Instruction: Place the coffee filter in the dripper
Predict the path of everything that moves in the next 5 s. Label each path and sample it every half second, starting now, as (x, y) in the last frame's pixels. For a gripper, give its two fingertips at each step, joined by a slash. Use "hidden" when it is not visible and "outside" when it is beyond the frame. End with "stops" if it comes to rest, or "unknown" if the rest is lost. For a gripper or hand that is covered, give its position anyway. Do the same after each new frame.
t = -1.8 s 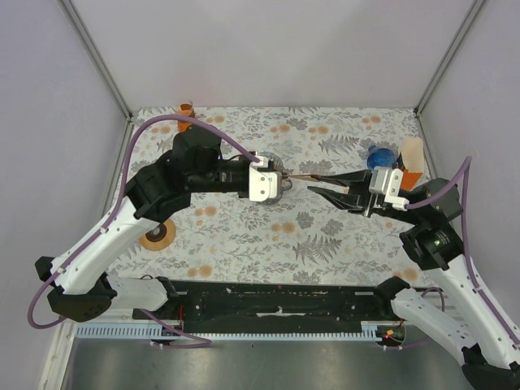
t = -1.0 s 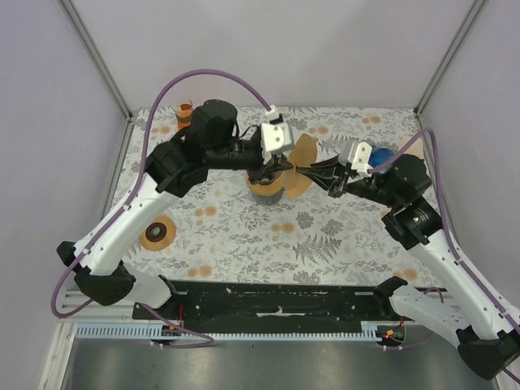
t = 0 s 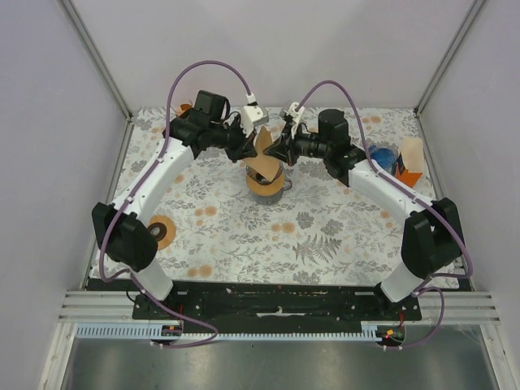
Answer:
brown paper coffee filter: (263, 156) (265, 159) (263, 161) (262, 161) (262, 161) (262, 161) (263, 160) (263, 154) (256, 133) (236, 140) (235, 143)
brown paper coffee filter: (263, 156) (266, 158) (299, 129) (411, 102) (414, 150) (412, 155) (412, 155) (412, 155) (412, 155) hidden (412, 155)
robot's left gripper: (257, 155)/(257, 155) (254, 160)/(257, 167) (251, 154)/(256, 164) (250, 146)/(256, 157) (247, 150)/(255, 160) (248, 149)/(256, 161) (254, 149)/(262, 160) (264, 154)/(264, 154) (258, 131)/(258, 131) (231, 136)/(231, 136) (239, 148)/(239, 148)
robot's right gripper: (265, 152)/(265, 152) (265, 153)/(265, 153) (303, 127)/(303, 127) (421, 96)/(421, 96) (419, 136)/(419, 136) (404, 146)/(428, 143) (401, 122)/(433, 119) (384, 121)/(415, 116) (339, 120)/(366, 103) (317, 134)/(331, 115) (276, 151)/(280, 140)

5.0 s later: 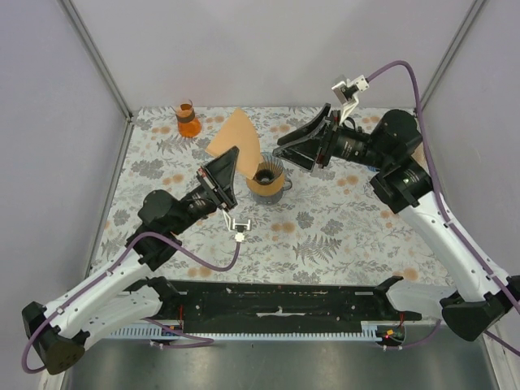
brown paper coffee filter: (236, 143) (227, 143) (228, 144) (229, 147) (229, 145) (227, 146) (229, 149) (244, 139) (264, 131) (273, 154) (272, 176)
robot's left gripper: (238, 148)/(238, 148) (229, 150)/(229, 150) (230, 151)/(230, 151) (231, 151)/(231, 151) (232, 153)/(232, 153) (232, 154)/(232, 154) (231, 156)/(231, 156) (232, 157)/(232, 157) (237, 151)/(237, 169) (248, 154)/(255, 181) (273, 180)/(273, 188)
robot's right gripper: (275, 150)/(278, 140) (261, 159)/(264, 153) (254, 164)/(255, 161) (254, 165)/(254, 165) (256, 169)/(255, 161) (247, 160)/(247, 153) (248, 153)/(250, 143) (242, 157)/(242, 157) (273, 140)/(273, 140) (292, 170)/(292, 170) (281, 182)/(281, 182)

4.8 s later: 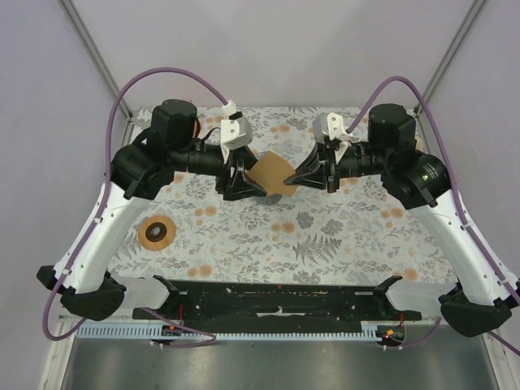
brown paper coffee filter: (271, 174) (273, 182) (275, 187) (275, 188) (275, 188) (275, 187) (274, 185) (274, 184) (276, 179) stops
robot's left gripper: (265, 171)/(267, 192) (274, 190)/(274, 190) (275, 202)/(275, 202) (275, 203)/(275, 203) (275, 201)/(275, 201) (276, 199)/(276, 199) (275, 196)/(275, 196) (275, 194)/(275, 194) (276, 188)/(276, 188) stops
robot's right gripper: (285, 180)/(285, 180) (288, 199)/(286, 181) (293, 198)/(293, 198) (294, 197)/(294, 197) (292, 200)/(292, 200) (290, 200)/(290, 199) (289, 202)/(289, 198) (285, 199)/(285, 199) (291, 192)/(291, 192) (288, 193)/(289, 188) (295, 201)/(296, 187)

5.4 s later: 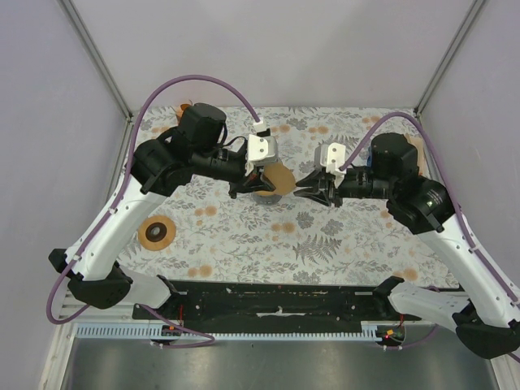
robot's left gripper: (275, 188)/(275, 188) (275, 190)/(275, 190) (276, 190)/(276, 190) (277, 177)/(277, 177) (278, 179)/(278, 179) (278, 181)/(278, 181) (278, 182)/(278, 182) (278, 183)/(278, 183) (278, 183)/(278, 183) (278, 183)/(278, 183) (278, 177)/(279, 188)
robot's right gripper: (294, 192)/(295, 185) (292, 187)/(292, 187) (291, 185)/(291, 185) (289, 193)/(289, 193) (299, 202)/(300, 188) (293, 201)/(294, 184) (294, 193)/(296, 177) (292, 195)/(294, 179) (290, 197)/(290, 186) (283, 179)/(283, 176) (287, 178)/(287, 178)

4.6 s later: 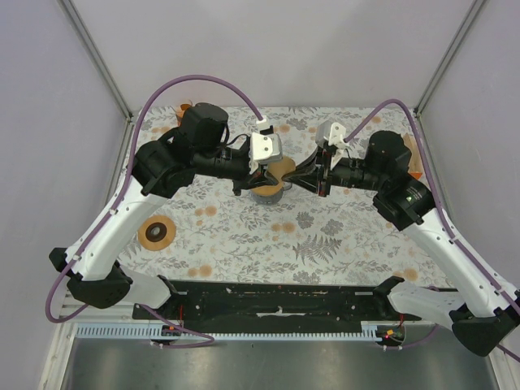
brown paper coffee filter: (279, 171) (272, 171) (270, 175) (256, 181) (249, 186) (255, 185) (259, 178) (261, 173) (259, 179) (253, 189) (247, 190)
robot's left gripper: (278, 183)/(278, 183) (274, 168)/(277, 188) (262, 143)/(270, 159) (264, 165)/(271, 181) (258, 164)/(264, 176) (256, 166)/(264, 183) (259, 177)/(262, 182) (257, 169)/(257, 169) (257, 167)/(261, 177) (259, 163)/(266, 182) (259, 163)/(264, 174)
robot's right gripper: (282, 176)/(283, 176) (293, 176)/(293, 176) (289, 172)/(289, 172) (268, 169)/(268, 169) (262, 173)/(262, 173) (265, 169)/(265, 169) (262, 168)/(262, 168) (263, 173)/(263, 173) (263, 175)/(263, 175) stops

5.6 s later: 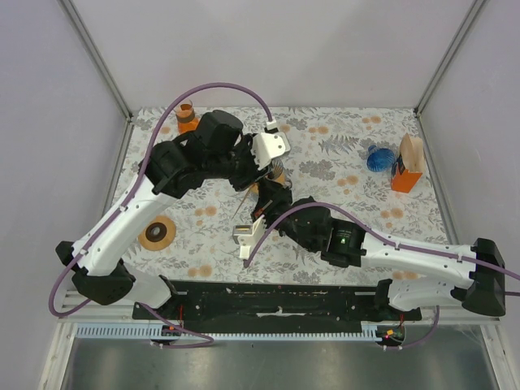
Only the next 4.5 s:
brown paper coffee filter: (248, 194) (246, 191) (240, 181) (240, 170) (244, 153) (248, 148) (250, 145) (247, 150) (251, 146) (253, 144)
robot's left gripper: (259, 166)/(263, 178) (259, 177)/(259, 177) (255, 170)/(255, 170) (249, 155)/(249, 155) (249, 134)/(249, 134) (259, 137)/(259, 137) (261, 140)/(261, 140) (261, 141)/(261, 141) (252, 138)/(252, 138) (239, 133)/(246, 141)
robot's right gripper: (258, 178)/(258, 178) (259, 176)/(259, 176) (258, 173)/(262, 158) (280, 150)/(304, 120) (260, 145)/(274, 136) (250, 148)/(262, 140) (258, 140)/(263, 138) (256, 137)/(258, 136) stops

